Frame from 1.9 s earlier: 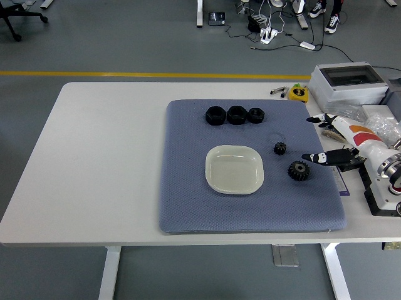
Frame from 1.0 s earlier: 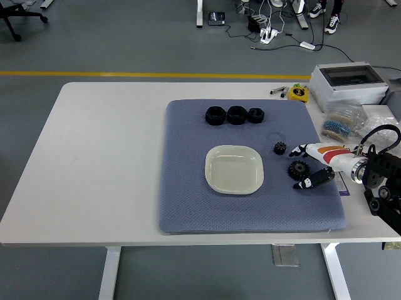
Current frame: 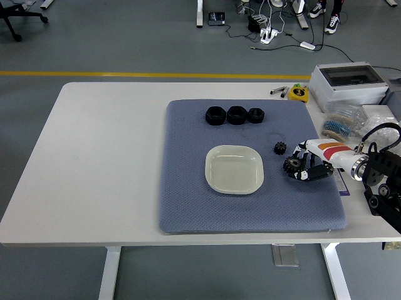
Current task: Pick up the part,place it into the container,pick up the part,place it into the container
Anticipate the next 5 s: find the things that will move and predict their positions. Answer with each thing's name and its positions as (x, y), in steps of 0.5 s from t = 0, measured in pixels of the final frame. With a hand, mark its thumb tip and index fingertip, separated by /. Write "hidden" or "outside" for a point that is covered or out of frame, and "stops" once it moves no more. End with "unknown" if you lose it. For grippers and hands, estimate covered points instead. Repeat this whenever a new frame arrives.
large black gear: (293, 166) (259, 153) (231, 178) (229, 183) stops
small black gear: (280, 148) (280, 148) hidden (280, 148) (280, 148) (280, 148) (280, 148) (280, 149) (282, 150) (284, 152) (287, 155)
white five-fingered robot hand: (289, 174)/(293, 156) (255, 164)/(258, 143) (233, 184)/(229, 163) (237, 162)/(231, 114) (279, 155)/(284, 126) (282, 151)/(290, 131) (277, 155)/(283, 137) (273, 159)/(278, 141) (273, 160)/(280, 145) (278, 158)/(283, 147) (283, 158)/(288, 148)

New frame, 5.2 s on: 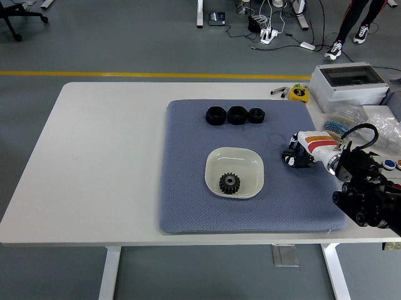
small black gear: (288, 156) (286, 154) (280, 140) (254, 135) (225, 150) (219, 167) (220, 176) (223, 176) stops
white five-fingered robot hand: (284, 159)/(289, 149) (282, 158)/(287, 148) (278, 144)/(282, 133) (251, 141)/(254, 128) (224, 157)/(225, 143) (218, 174)/(218, 159) (220, 183)/(219, 168) (224, 183)/(222, 168) (226, 183)/(223, 166) (227, 177)/(224, 158) (229, 145)/(233, 126)

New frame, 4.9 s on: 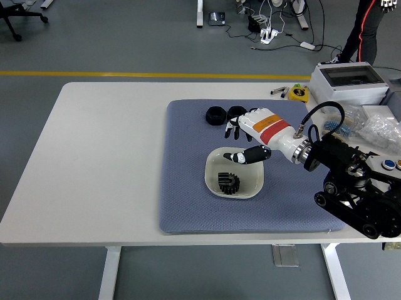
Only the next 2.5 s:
white five-fingered robot hand: (224, 156)/(226, 137) (250, 104)/(259, 82) (313, 104)/(322, 92) (392, 127)/(378, 106) (397, 124)/(375, 121) (396, 124)/(376, 121)

